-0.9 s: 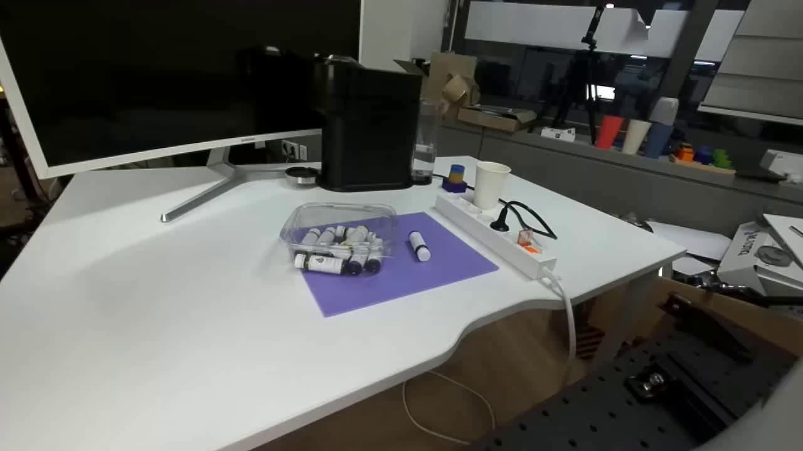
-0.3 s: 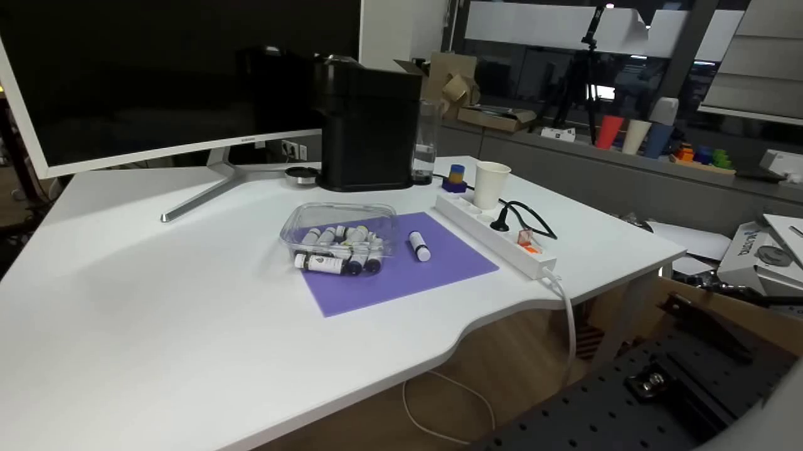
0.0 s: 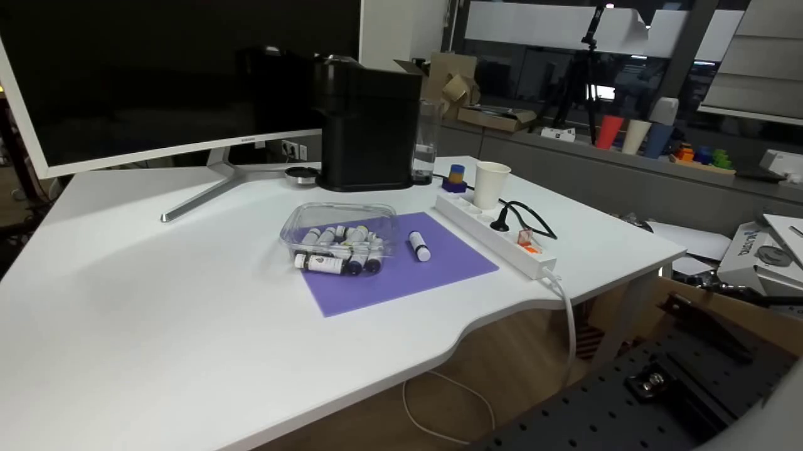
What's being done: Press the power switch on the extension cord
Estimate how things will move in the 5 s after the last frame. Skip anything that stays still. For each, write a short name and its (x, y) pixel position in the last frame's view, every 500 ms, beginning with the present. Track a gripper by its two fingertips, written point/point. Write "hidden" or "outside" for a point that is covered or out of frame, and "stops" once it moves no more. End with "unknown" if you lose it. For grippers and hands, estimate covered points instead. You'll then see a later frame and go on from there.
gripper: outside (459, 44)/(394, 35) (508, 120)/(459, 115) (508, 128)/(460, 125) (537, 156)/(501, 160) (552, 197)/(538, 201) (538, 228)/(537, 228) (535, 235)/(535, 236) (539, 237)/(539, 237) (534, 243)/(534, 243) (528, 246)/(528, 246)

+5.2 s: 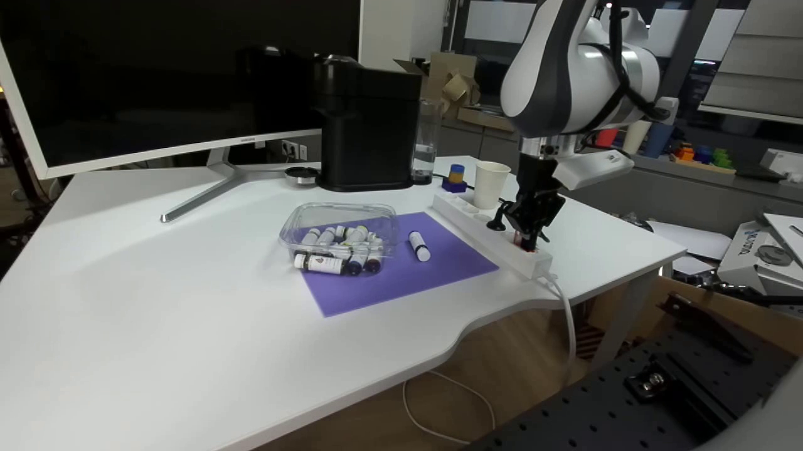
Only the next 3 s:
white power strip: (492, 236) (491, 236) (485, 236) (475, 237) stops
black plug with cable: (514, 220) (514, 220) (508, 221) (498, 222) stops
gripper: (527, 246)/(527, 246) (532, 246)/(531, 246) (524, 246)/(524, 246) (506, 249)/(506, 249) (502, 252)/(502, 252) (497, 209)/(496, 209) (518, 123)/(497, 127)

